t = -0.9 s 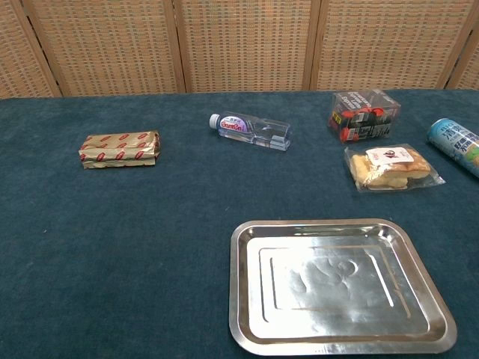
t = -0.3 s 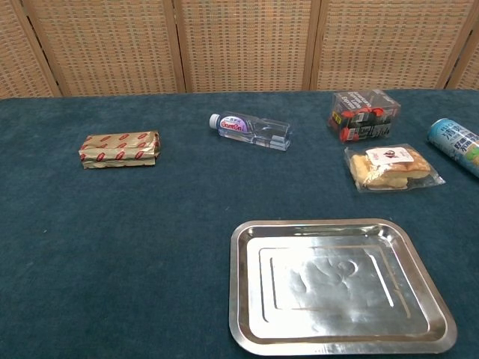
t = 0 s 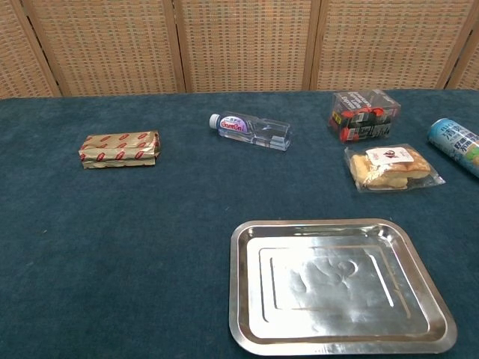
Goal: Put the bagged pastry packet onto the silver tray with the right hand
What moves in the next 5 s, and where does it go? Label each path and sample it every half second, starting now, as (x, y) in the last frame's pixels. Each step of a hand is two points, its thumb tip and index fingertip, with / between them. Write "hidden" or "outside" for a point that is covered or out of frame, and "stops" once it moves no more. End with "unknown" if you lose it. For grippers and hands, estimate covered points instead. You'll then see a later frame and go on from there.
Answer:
bagged pastry packet: (391, 168) (391, 168) (391, 168) (391, 168) (391, 168) (391, 168) (391, 168) (391, 168) (396, 173) (396, 177) (379, 181)
right robot hand: outside outside outside (478, 188)/(447, 123) (475, 190)/(420, 125) (456, 190)/(391, 129) (434, 188)/(375, 135) (421, 186)/(367, 139) (416, 193)/(370, 156) (410, 194)/(370, 165) (394, 197)/(353, 168)

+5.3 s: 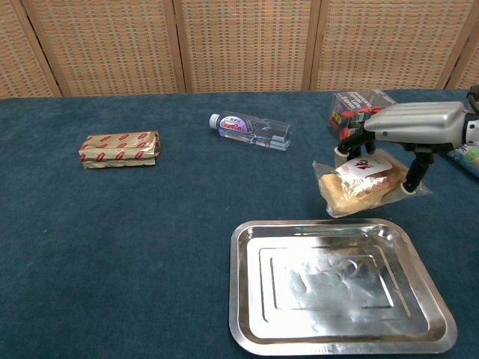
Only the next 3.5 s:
bagged pastry packet: (366, 183) (355, 188) (349, 212) (341, 235) (344, 251) (349, 258) stops
right robot hand: (383, 200)/(339, 169) (371, 208)/(326, 172) (365, 233)/(320, 194) (357, 256)/(310, 214) (367, 264)/(308, 210) (399, 238)/(328, 169) (445, 137)/(385, 76) (463, 43)/(419, 0)

